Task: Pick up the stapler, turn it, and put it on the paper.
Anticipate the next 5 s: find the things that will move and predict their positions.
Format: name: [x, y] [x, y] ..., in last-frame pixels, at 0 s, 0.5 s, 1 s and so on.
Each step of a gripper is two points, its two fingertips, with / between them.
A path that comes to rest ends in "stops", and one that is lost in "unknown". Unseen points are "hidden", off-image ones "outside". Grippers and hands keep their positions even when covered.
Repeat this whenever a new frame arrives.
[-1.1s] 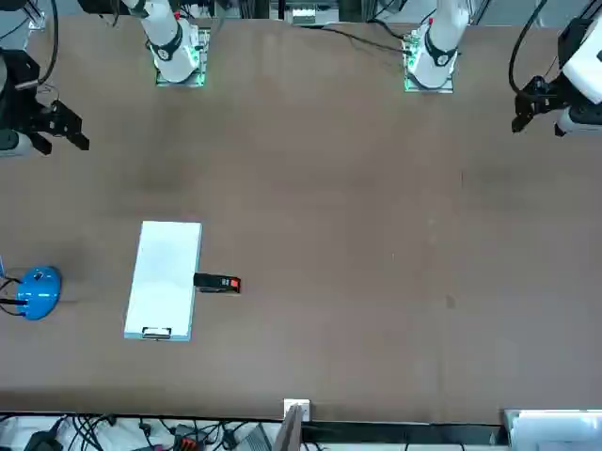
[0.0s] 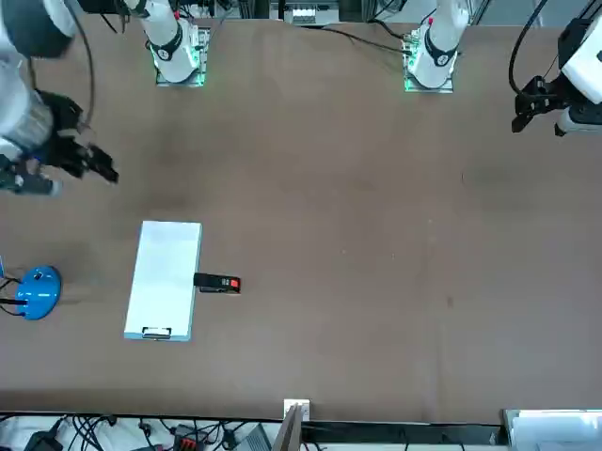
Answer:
black stapler: [217, 283] [217, 283] [217, 283] [217, 283] [217, 283] [217, 283] [217, 283] [217, 283] [217, 283] [216, 283] [201, 263]
left gripper: [116, 180]/[79, 176] [168, 232]/[144, 218] [197, 285]/[189, 262] [198, 304]/[198, 276] [202, 307]/[205, 277] [207, 305]/[210, 276] [208, 302]/[210, 277] [208, 299]/[211, 278] [209, 295]/[210, 279] [210, 296]/[209, 279] [203, 276]/[191, 266]

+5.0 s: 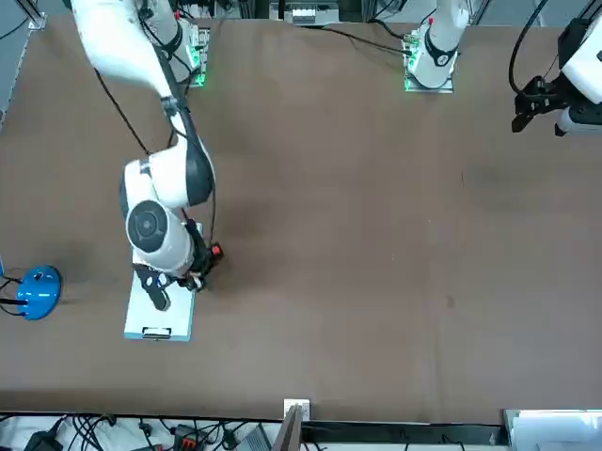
black stapler: [201, 263] [184, 258] [166, 254] [161, 258] [162, 266] [163, 272] stops
left gripper: [203, 276]/[191, 266] [188, 270]/[174, 263] [173, 263]/[158, 260] [168, 265]/[153, 264] [169, 272]/[154, 271] [170, 278]/[154, 276] [170, 280]/[154, 278] [171, 280]/[154, 279] [172, 280]/[152, 278] [173, 278]/[147, 277] [159, 271]/[130, 272]

